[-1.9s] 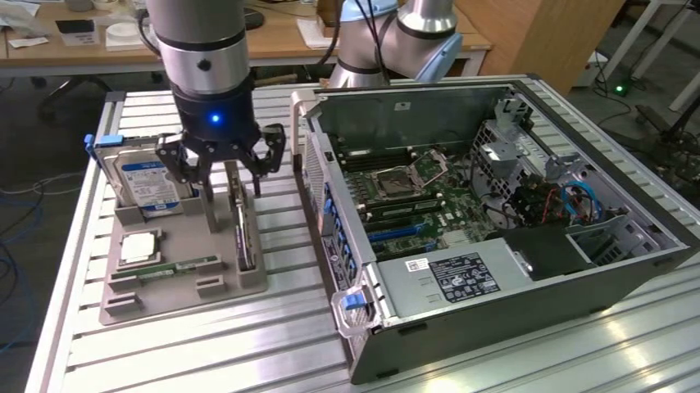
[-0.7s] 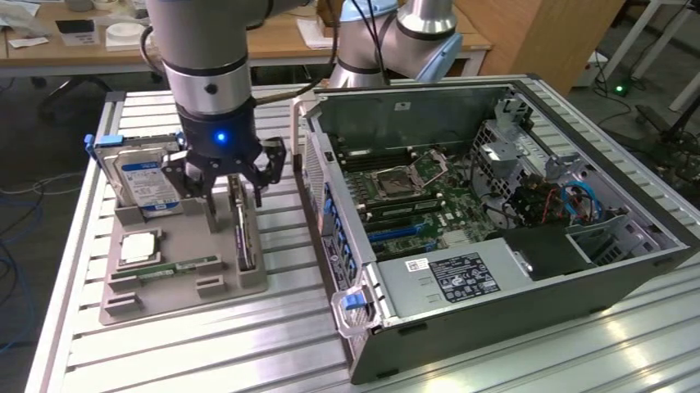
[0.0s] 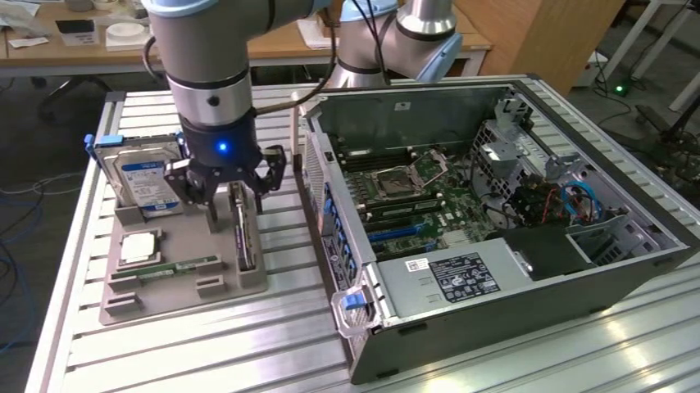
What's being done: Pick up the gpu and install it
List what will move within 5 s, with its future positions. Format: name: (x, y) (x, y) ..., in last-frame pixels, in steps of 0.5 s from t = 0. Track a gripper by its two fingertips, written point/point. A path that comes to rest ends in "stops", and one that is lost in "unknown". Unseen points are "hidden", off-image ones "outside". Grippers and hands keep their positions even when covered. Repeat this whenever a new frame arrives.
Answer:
gripper: (257, 209)/(217, 216) (258, 213)/(218, 220) (258, 217)/(219, 224) (259, 221)/(220, 228) (259, 225)/(221, 232) (260, 229)/(222, 236) (260, 231)/(222, 238) (260, 231)/(222, 238) (254, 233)/(229, 238) stops

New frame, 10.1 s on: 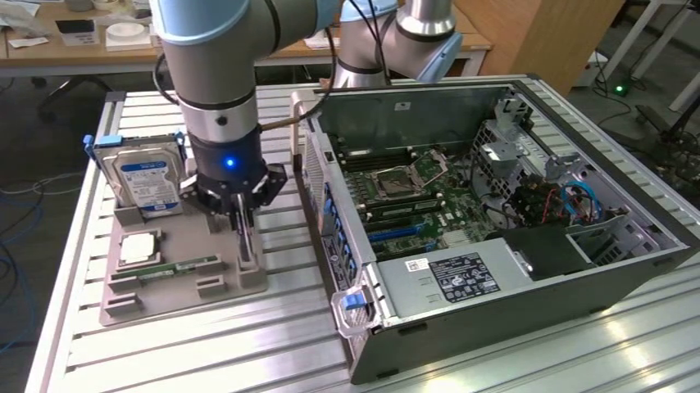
graphics card: (242, 213) (241, 207) (240, 202) (238, 195) (237, 187) (234, 178) (233, 167) (231, 156) (230, 144) (229, 134) (231, 130)
gripper: (249, 223)/(236, 226) (248, 219)/(235, 221) (247, 213)/(234, 215) (246, 206)/(232, 208) (245, 198)/(231, 200) (244, 190)/(229, 192) (243, 181)/(228, 183) (241, 166)/(225, 168) (239, 153)/(222, 155) (237, 141)/(220, 143) (236, 135)/(219, 137)

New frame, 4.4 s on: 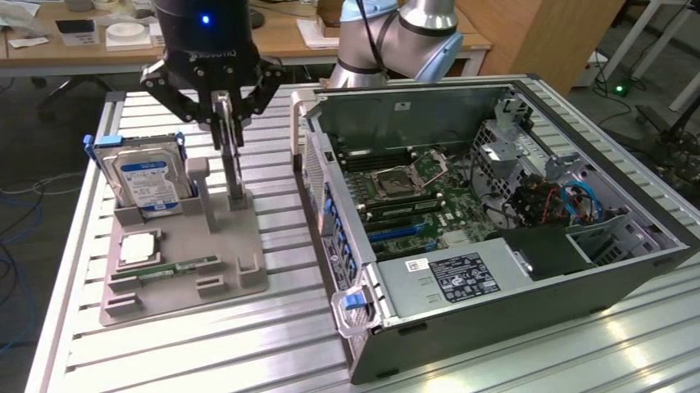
graphics card: (229, 134) (230, 131) (232, 128) (233, 124) (235, 121) (244, 120) (253, 119) (262, 119) (268, 118) (276, 117) (285, 117)
gripper: (237, 144)/(221, 146) (236, 136)/(219, 137) (236, 133)/(219, 134) (236, 132)/(219, 134) (244, 132)/(227, 133) (253, 131)/(236, 132) (262, 130)/(245, 131) (269, 130)/(252, 131) (275, 129)/(259, 130) (283, 128)/(267, 130) (291, 128)/(275, 129)

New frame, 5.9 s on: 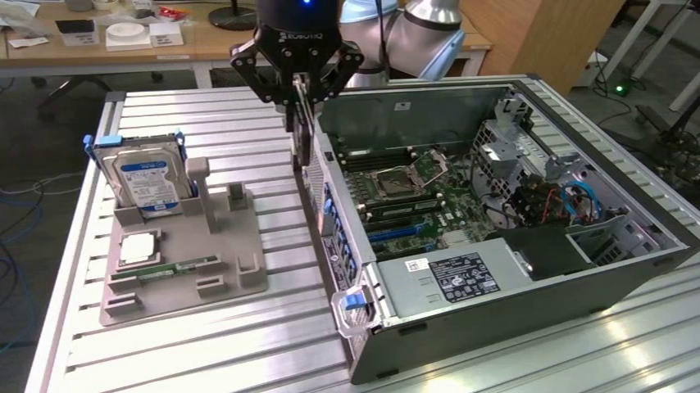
graphics card: (302, 116) (311, 115) (319, 114) (328, 113) (337, 113) (345, 112) (352, 112) (359, 112) (368, 112) (377, 111) (386, 111)
gripper: (306, 126)/(291, 127) (314, 125)/(299, 127) (322, 125)/(307, 126) (330, 124)/(315, 125) (338, 123)/(323, 124) (345, 123)/(330, 124) (351, 122)/(337, 123) (358, 121)/(343, 123) (366, 121)/(352, 122) (375, 120)/(361, 121) (382, 119)/(369, 120)

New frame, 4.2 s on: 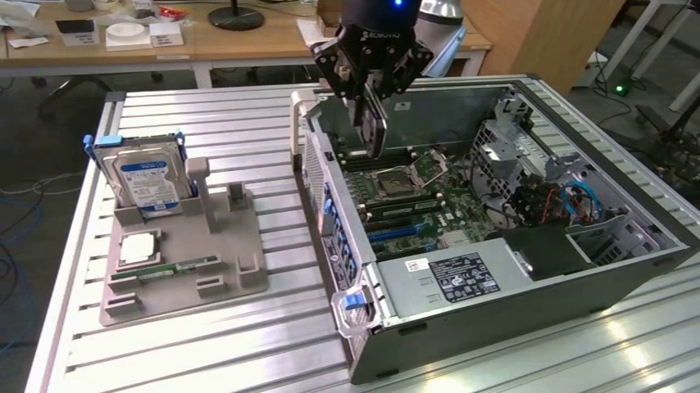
graphics card: (372, 111) (381, 111) (389, 111) (401, 111) (410, 111) (419, 111) (426, 111) (432, 111) (437, 112) (442, 113) (445, 114)
gripper: (370, 120)/(356, 121) (377, 120)/(363, 121) (386, 119)/(372, 120) (395, 118)/(382, 119) (403, 117)/(390, 118) (411, 116)/(397, 118) (420, 116)/(407, 117) (428, 115)/(416, 116) (437, 114)/(425, 115) stops

